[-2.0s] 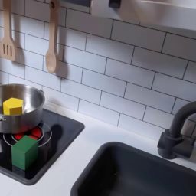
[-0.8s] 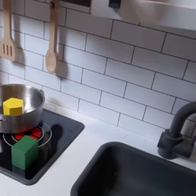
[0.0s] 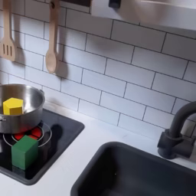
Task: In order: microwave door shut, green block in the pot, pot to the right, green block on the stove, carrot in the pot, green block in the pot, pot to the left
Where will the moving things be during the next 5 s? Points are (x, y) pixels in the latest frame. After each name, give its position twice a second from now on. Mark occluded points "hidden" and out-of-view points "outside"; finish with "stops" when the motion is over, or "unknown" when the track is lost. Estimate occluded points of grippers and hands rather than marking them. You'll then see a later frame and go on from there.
gripper: outside outside outside outside outside outside outside (3, 7) (10, 26) (28, 48) (65, 77)

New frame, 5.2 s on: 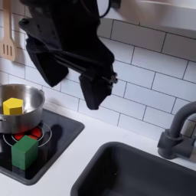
white microwave door: (147, 12) (147, 12) (147, 12) (147, 11) (148, 10) (149, 8) (150, 8) (150, 7) (151, 7) (152, 6) (154, 6)
gripper: (78, 81) (105, 86) (122, 77) (130, 68) (135, 63) (134, 53) (133, 47) (133, 42) (134, 38) (132, 44) (108, 51)

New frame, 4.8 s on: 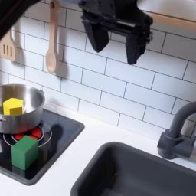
gripper: (119, 46) (85, 59) (48, 64) (31, 70) (21, 60) (20, 71) (21, 87) (19, 101) (20, 114) (21, 122) (22, 129)

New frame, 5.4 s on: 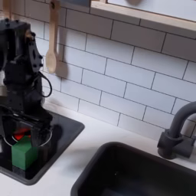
green block: (25, 153) (25, 153) (25, 153) (25, 153) (25, 153) (25, 153) (25, 153) (26, 151) (28, 137) (29, 123) (26, 108)
gripper: (22, 133) (23, 138) (23, 145) (23, 150) (24, 155) (29, 155) (29, 154) (29, 154) (31, 143) (35, 122) (29, 106)

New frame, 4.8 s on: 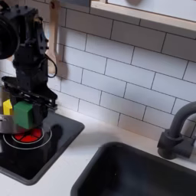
green block: (25, 113) (27, 102) (30, 95) (24, 90) (20, 94) (14, 105) (14, 105) (13, 105) (15, 107) (20, 112) (25, 116)
steel pot: (17, 109) (17, 109) (17, 109) (17, 109) (17, 109) (17, 109) (17, 109) (17, 109) (19, 111) (23, 116) (27, 120)
yellow block: (13, 107) (13, 107) (13, 107) (13, 107) (13, 107) (13, 107) (13, 107) (13, 108) (15, 110) (20, 115) (24, 119)
gripper: (31, 111) (30, 99) (33, 93) (27, 87) (22, 88) (21, 89) (19, 100) (16, 102) (16, 105) (25, 110) (30, 113)

